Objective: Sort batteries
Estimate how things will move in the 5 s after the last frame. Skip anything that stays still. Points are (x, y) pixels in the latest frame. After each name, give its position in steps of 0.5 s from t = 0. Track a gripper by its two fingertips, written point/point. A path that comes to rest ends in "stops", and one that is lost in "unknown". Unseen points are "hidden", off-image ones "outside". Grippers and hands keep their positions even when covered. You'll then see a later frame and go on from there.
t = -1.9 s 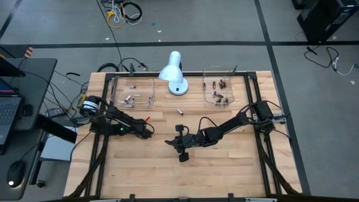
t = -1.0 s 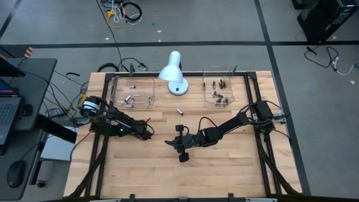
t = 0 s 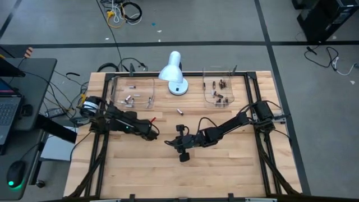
robot's left gripper: (119, 125)/(122, 125) (127, 118)/(130, 118) (131, 116)/(135, 117) (131, 116)/(136, 117) (129, 116)/(133, 119) (129, 116)/(132, 120) (128, 117)/(131, 120) (130, 121)/(132, 122) (131, 123)/(132, 123) (137, 127)/(137, 127) (138, 126)/(139, 127)
robot's right gripper: (169, 144)/(169, 144) (175, 140)/(175, 140) (177, 141)/(177, 141) (178, 141)/(178, 141) (178, 142)/(178, 142) (177, 141)/(177, 141) (177, 140)/(177, 140) (177, 140)/(177, 140) (178, 140)/(178, 140) (183, 136)/(183, 136) (186, 133)/(186, 133)

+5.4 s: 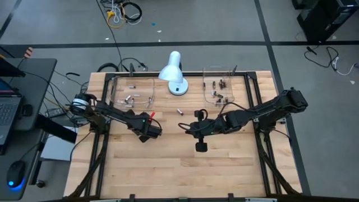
robot's left gripper: (135, 123)/(138, 126) (137, 126)/(139, 130) (139, 129)/(139, 129) (142, 131)/(142, 131) (121, 128)/(121, 128) (116, 140)/(118, 143) (114, 150)/(115, 156) (111, 155)/(111, 161) (111, 158)/(110, 165) (112, 160)/(112, 161) (119, 162)/(119, 162)
robot's right gripper: (186, 134)/(186, 134) (186, 134)/(186, 134) (186, 134)/(186, 134) (186, 134)/(186, 134) (186, 133)/(186, 133) (186, 138)/(186, 138) (184, 143)/(184, 143) stops

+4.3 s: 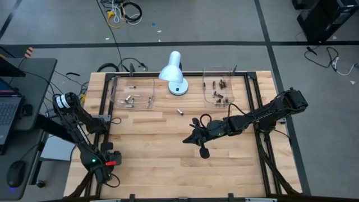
robot's left gripper: (112, 159)/(112, 163) (115, 161)/(115, 161) (126, 156)/(127, 157) (138, 124)/(139, 125) (134, 98)/(134, 98) (132, 90)/(132, 91) (126, 89)/(127, 89) (128, 90)/(128, 91) (129, 90)/(130, 90) (129, 88)/(130, 89) (128, 86)/(132, 90)

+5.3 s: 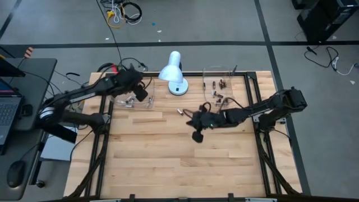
silver and black battery: (180, 112) (180, 112) hidden hidden hidden hidden hidden (164, 131) (165, 132) (165, 130) hidden
robot's left gripper: (136, 81)/(140, 86) (147, 89)/(151, 95) (146, 92)/(150, 97) (146, 93)/(150, 98) (146, 93)/(151, 98) (155, 104)/(158, 110) (159, 120)/(161, 127) (164, 128)/(165, 135) (165, 130)/(165, 134) (164, 129)/(164, 130) (149, 114)/(149, 115)
robot's right gripper: (186, 126)/(186, 126) (184, 114)/(184, 114) (178, 114)/(178, 113) (179, 114)/(180, 111) (180, 116)/(181, 112) (180, 120)/(180, 119) (172, 128)/(172, 127) (165, 132)/(165, 131) (165, 132)/(164, 131) (165, 133)/(165, 127) (172, 129)/(173, 122)

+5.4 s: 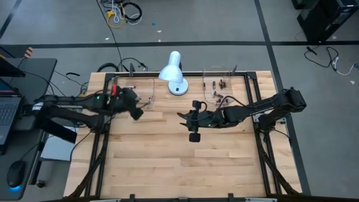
robot's left gripper: (137, 99)/(138, 99) (133, 100)/(134, 100) (133, 101)/(133, 101) (136, 99)/(137, 100) (136, 98)/(138, 100) (136, 97)/(138, 99) (148, 87)/(149, 90) (140, 106)/(141, 110) (125, 102)/(126, 106) (133, 107)/(134, 110) (125, 110)/(125, 111)
robot's right gripper: (180, 123)/(181, 118) (182, 123)/(182, 118) (181, 123)/(182, 118) (181, 123)/(181, 118) (181, 123)/(181, 118) (181, 123)/(182, 118) (183, 117)/(184, 112) (208, 114)/(208, 110) (225, 114)/(225, 110) (229, 114)/(229, 110) (237, 110)/(237, 107)

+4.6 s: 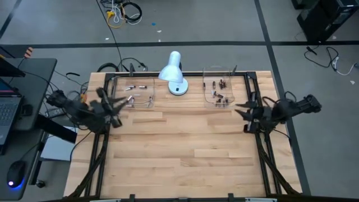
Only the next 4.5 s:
robot's left gripper: (128, 99)/(130, 102) (129, 116)/(129, 117) (136, 128)/(136, 128) stops
robot's right gripper: (232, 112)/(233, 108) (236, 112)/(237, 109) (231, 124)/(231, 122) stops

